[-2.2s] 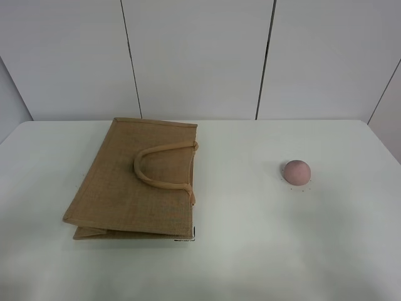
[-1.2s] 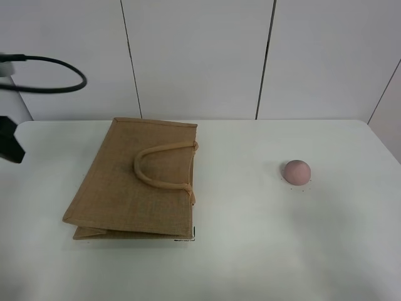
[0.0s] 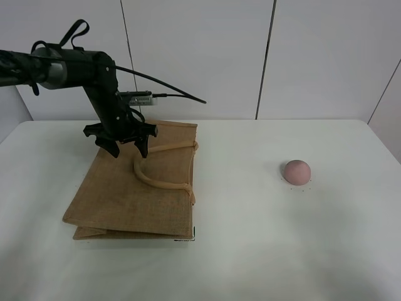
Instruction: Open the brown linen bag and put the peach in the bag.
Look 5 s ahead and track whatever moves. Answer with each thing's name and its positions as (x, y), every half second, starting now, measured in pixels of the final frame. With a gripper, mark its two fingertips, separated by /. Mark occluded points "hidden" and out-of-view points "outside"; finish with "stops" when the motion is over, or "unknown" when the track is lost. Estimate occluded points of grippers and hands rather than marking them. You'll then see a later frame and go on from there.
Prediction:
brown linen bag: (138, 182) (138, 182) (138, 184) (138, 184) (138, 183) (138, 175) (136, 167) (135, 164) stops
pink peach: (297, 172) (297, 172) (297, 172) (297, 172) (297, 172) (297, 172) (297, 172) (297, 172) (297, 172) (297, 171) (293, 160)
left gripper: (117, 157)/(145, 157) (126, 163)/(153, 164) (128, 171)/(150, 172) (135, 172)/(143, 173) (130, 149)/(138, 150) (120, 84)/(128, 86) (109, 58)/(117, 61) (104, 50)/(112, 53) stops
right gripper: outside outside outside outside outside outside outside (344, 169)/(374, 175) (295, 160)/(334, 158) (281, 176)/(312, 172) (288, 164)/(299, 157)

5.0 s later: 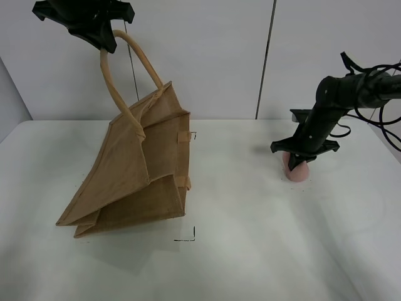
pink peach: (296, 166) (258, 94) (169, 113) hidden hidden (139, 167) stops
left gripper: (104, 50)/(112, 53) (100, 41)/(110, 44) (97, 38)/(107, 40) stops
right gripper: (291, 170)/(302, 162) (251, 98)/(264, 89) (164, 120)/(156, 108) (145, 159)/(138, 148) (157, 159)/(150, 144) (201, 145)/(212, 132) (260, 137)/(295, 133) (295, 147)/(334, 145) (329, 195)/(371, 196) (365, 254)/(400, 263) outside

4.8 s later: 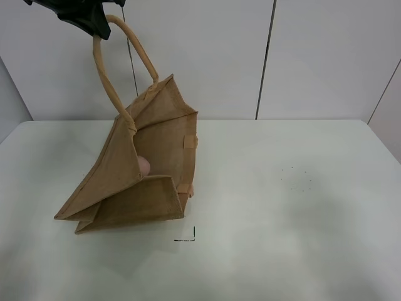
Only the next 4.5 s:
brown linen bag: (137, 161) (138, 166) (141, 175) (141, 180) stops
left gripper: (96, 37)/(106, 40) (103, 56)/(112, 59) (117, 93)/(125, 95) (130, 136)/(140, 138) (104, 143)/(131, 147) (69, 145)/(99, 146) (31, 139)/(68, 139) outside outside outside

